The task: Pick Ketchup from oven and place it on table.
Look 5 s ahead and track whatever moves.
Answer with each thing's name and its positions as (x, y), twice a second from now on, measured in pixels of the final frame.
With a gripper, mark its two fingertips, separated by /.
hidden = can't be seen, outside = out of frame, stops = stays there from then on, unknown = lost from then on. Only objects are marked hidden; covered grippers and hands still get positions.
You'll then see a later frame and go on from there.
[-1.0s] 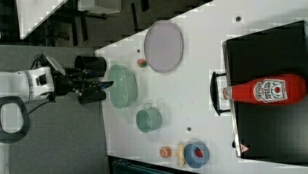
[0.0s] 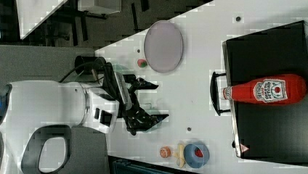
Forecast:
red ketchup bottle: (267, 90) (267, 90) (267, 90) (262, 89) (221, 79) (180, 70) (143, 63) (156, 79) (168, 95) (176, 98) (183, 99)
black robot gripper: (158, 86)/(169, 115) (205, 77)/(214, 111) (248, 69)/(256, 106) (254, 74)/(256, 104) (216, 66)/(220, 94) (178, 57)/(183, 83) (143, 51)/(151, 75) (157, 69)/(163, 87) (170, 86)/(176, 99) (167, 85)/(174, 98) (160, 79)/(170, 95)

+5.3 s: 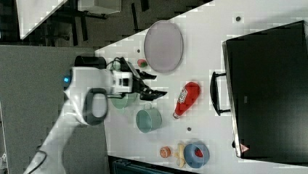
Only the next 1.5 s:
black robot gripper: (157, 76)/(167, 93) (81, 57)/(96, 77) (90, 58)/(106, 79) (99, 59)/(116, 82)

